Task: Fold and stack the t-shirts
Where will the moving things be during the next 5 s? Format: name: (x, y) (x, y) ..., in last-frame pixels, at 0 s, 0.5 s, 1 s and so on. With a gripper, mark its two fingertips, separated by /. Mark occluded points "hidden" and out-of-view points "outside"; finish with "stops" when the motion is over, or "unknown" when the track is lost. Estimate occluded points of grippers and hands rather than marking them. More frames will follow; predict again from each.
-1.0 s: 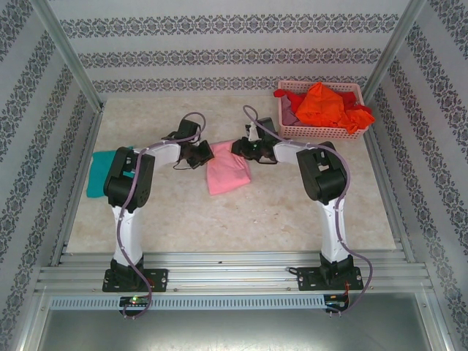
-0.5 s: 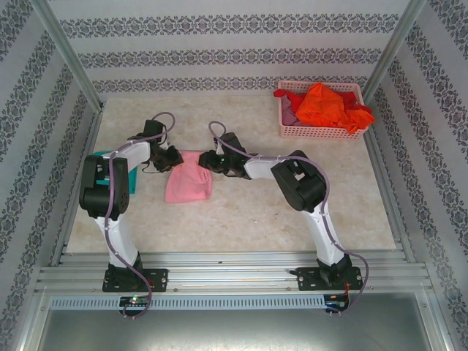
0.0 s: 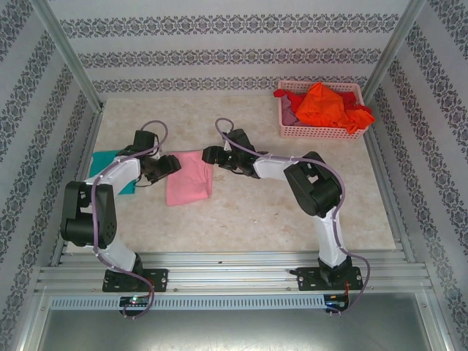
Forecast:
folded pink t-shirt: (189, 178) (189, 178) (189, 177) (192, 173) (192, 171) (178, 169) (156, 169) (130, 160) (121, 157) (118, 163) (114, 168)
robot's left gripper: (164, 175)/(177, 168) (168, 182)/(178, 176) (172, 179)/(179, 175) (181, 174)/(185, 171) (183, 170)/(183, 170) (167, 164)/(167, 164) (143, 166)/(144, 166) (122, 153)/(123, 153) (110, 150)/(111, 150) (104, 158)/(105, 158) (100, 167)/(100, 167)
robot's right gripper: (204, 156)/(215, 160) (199, 166)/(210, 169) (198, 166)/(209, 169) (197, 165)/(207, 169) (200, 165)/(210, 169) (211, 162)/(222, 165) (206, 163)/(217, 164) stops

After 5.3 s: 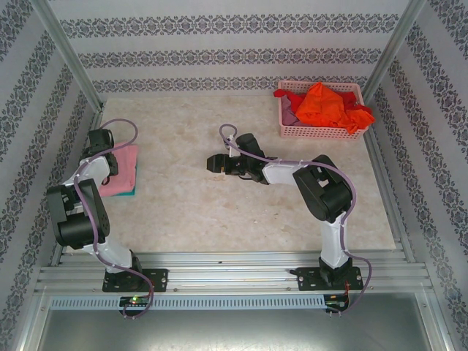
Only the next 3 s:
robot's left gripper: (90, 169)/(105, 169) (97, 158)/(124, 155) (106, 167)/(131, 165) (133, 150)/(159, 149) (139, 169)/(165, 168) (132, 170)/(157, 169) (136, 166)/(161, 165)
robot's right gripper: (207, 165)/(217, 166) (207, 165)/(217, 167) (207, 165)/(217, 167) (231, 157)/(245, 159) (294, 151)/(320, 151) (308, 163)/(333, 165) (306, 157)/(331, 159)

